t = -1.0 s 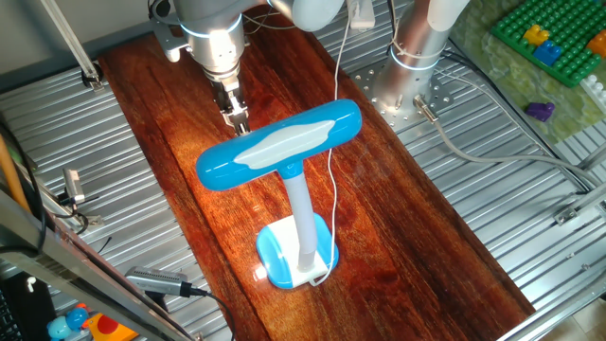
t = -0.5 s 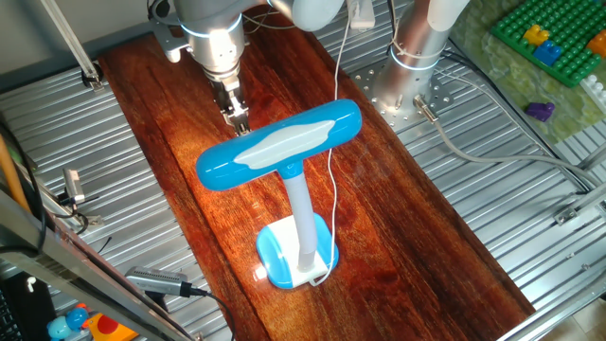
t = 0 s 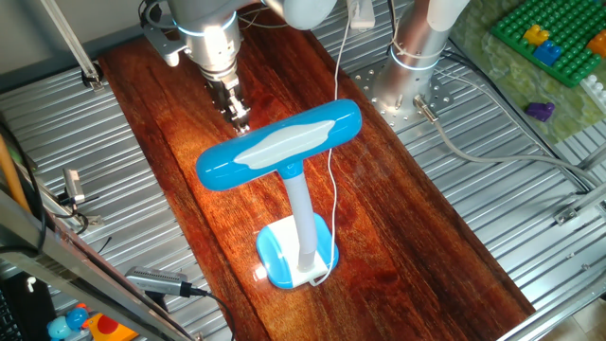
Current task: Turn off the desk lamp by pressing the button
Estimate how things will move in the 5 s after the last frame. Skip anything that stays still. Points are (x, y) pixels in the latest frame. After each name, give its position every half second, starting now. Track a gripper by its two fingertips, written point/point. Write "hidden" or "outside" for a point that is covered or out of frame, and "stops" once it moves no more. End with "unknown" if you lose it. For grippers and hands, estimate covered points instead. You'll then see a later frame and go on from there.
gripper: (240, 131)/(229, 119) (236, 125)/(235, 125) (235, 125)/(235, 125) (235, 125)/(235, 125) (231, 128)/(231, 128) (223, 136)/(223, 136) (215, 146)/(215, 146) (222, 159)/(222, 159) stops

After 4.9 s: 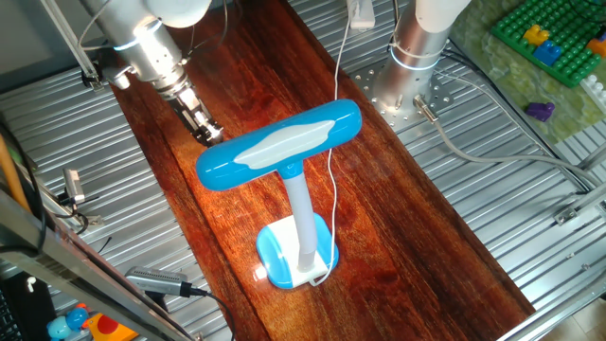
gripper: (225, 157)/(225, 157) (224, 158)/(224, 158) (226, 162)/(226, 162) (238, 177)/(238, 177) (272, 194)/(272, 194) (288, 215)/(288, 215) (289, 218)/(289, 218) (289, 221)/(289, 221) (291, 224)/(291, 224) (290, 225)/(290, 225) (287, 211)/(287, 211)

